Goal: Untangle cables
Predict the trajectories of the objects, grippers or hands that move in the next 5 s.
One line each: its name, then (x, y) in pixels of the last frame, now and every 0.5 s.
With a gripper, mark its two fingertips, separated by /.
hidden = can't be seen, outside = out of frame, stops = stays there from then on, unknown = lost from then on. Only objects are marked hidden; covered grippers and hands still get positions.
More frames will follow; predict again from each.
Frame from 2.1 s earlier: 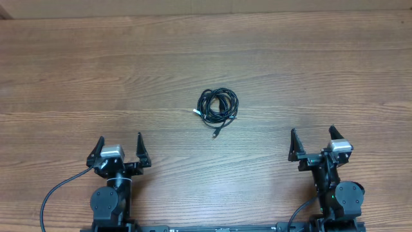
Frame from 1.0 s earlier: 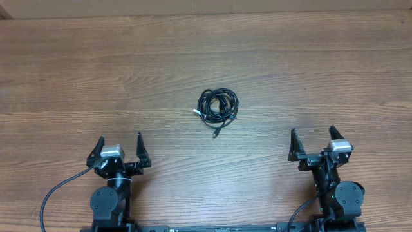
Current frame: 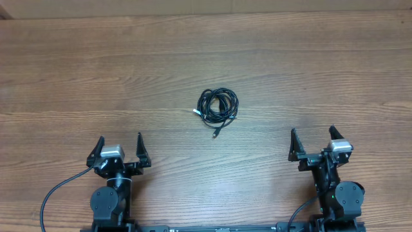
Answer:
robot's left gripper: (104, 138)/(139, 134) (135, 136)/(160, 137) (126, 129)/(153, 154) (125, 137)/(161, 145) (153, 127)/(186, 130) (174, 109)/(214, 107) (174, 105)/(211, 105) (162, 109)/(196, 106) (178, 118)/(208, 117) (190, 114)/(213, 110) (196, 112)/(216, 108)

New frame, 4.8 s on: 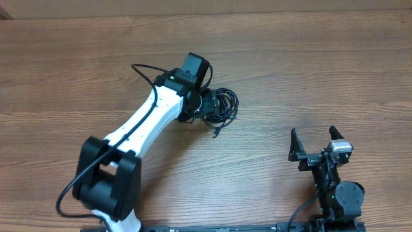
robot's left gripper: (193, 113)/(215, 108) (197, 107)/(213, 105) (202, 109)/(216, 107) (201, 115)/(213, 114) (195, 112)/(218, 109) (183, 114)/(209, 110) (188, 105)/(211, 102) (195, 105)/(211, 102) (201, 117)/(213, 114) (205, 119)/(214, 117) (205, 118)/(213, 115)

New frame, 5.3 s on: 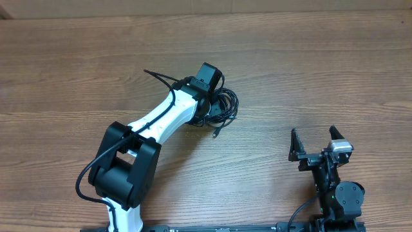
black cable bundle: (218, 108) (218, 108) (217, 108) (214, 107) (209, 102) (204, 100) (205, 111) (206, 121) (206, 126) stops
robot's left gripper: (205, 115)/(211, 113) (208, 118)/(214, 116) (204, 116)/(209, 114) (204, 114)/(204, 114) (203, 96)/(203, 96) (204, 91)/(204, 91) (203, 88)/(203, 88) (189, 95)/(217, 91) (175, 95)/(208, 89) (190, 118)/(224, 116) (201, 119)/(236, 120)

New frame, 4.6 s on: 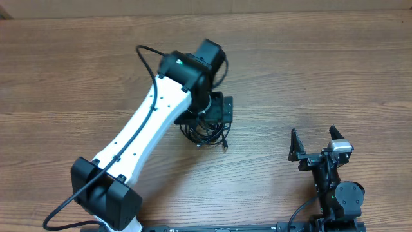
robot's left gripper: (194, 122)/(228, 121) (203, 118)/(237, 118) (211, 114)/(244, 113) (182, 112)/(215, 105) (178, 112)/(212, 105) (187, 121)/(222, 122) (191, 122)/(224, 120) (156, 114)/(190, 106) (157, 113)/(186, 107) (186, 117)/(208, 117) (202, 128)/(217, 128)
robot's right gripper: (295, 131)/(330, 127) (295, 131)/(330, 127) (295, 131)/(330, 127) (295, 131)/(330, 127) (295, 131)/(330, 127) (281, 137)/(312, 126) (267, 164)/(283, 136) (283, 148)/(312, 124) (257, 133)/(267, 115) (255, 124)/(275, 128) (274, 114)/(303, 119)

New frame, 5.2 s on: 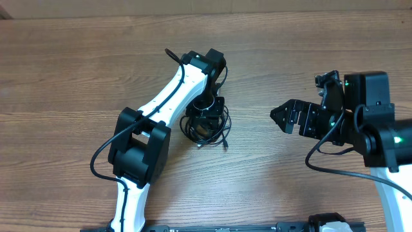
black cable bundle: (206, 126) (204, 123) (208, 106) stops
robot's left gripper: (207, 125)/(215, 125) (208, 121)/(208, 121) (210, 93)/(210, 93) (205, 91)/(207, 91) (181, 93)/(217, 92) (166, 88)/(204, 84) (151, 99)/(191, 94) (143, 98)/(184, 92) (132, 91)/(173, 82) (120, 90)/(160, 77) (123, 91)/(164, 83)
robot's right gripper: (273, 115)/(303, 120) (268, 114)/(297, 122) (259, 114)/(286, 125) (253, 117)/(279, 127) (246, 116)/(273, 123) (247, 117)/(274, 124) (247, 116)/(274, 122) (246, 114)/(273, 121) (241, 112)/(266, 119) (220, 116)/(245, 116) (204, 124)/(230, 121)

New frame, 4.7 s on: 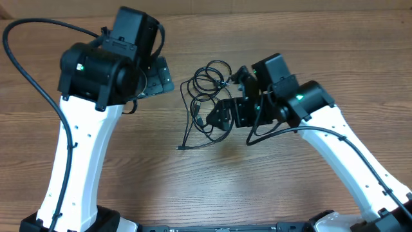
robot's left gripper: (119, 90)/(160, 79) (123, 91)/(164, 83) (109, 96)/(148, 79) (121, 98)/(157, 80) (100, 98)/(134, 75) (90, 98)/(125, 76) stops
robot's right gripper: (210, 121)/(235, 118) (203, 123)/(228, 120) (198, 111)/(218, 109) (190, 110)/(211, 108) (190, 111)/(213, 108) stops

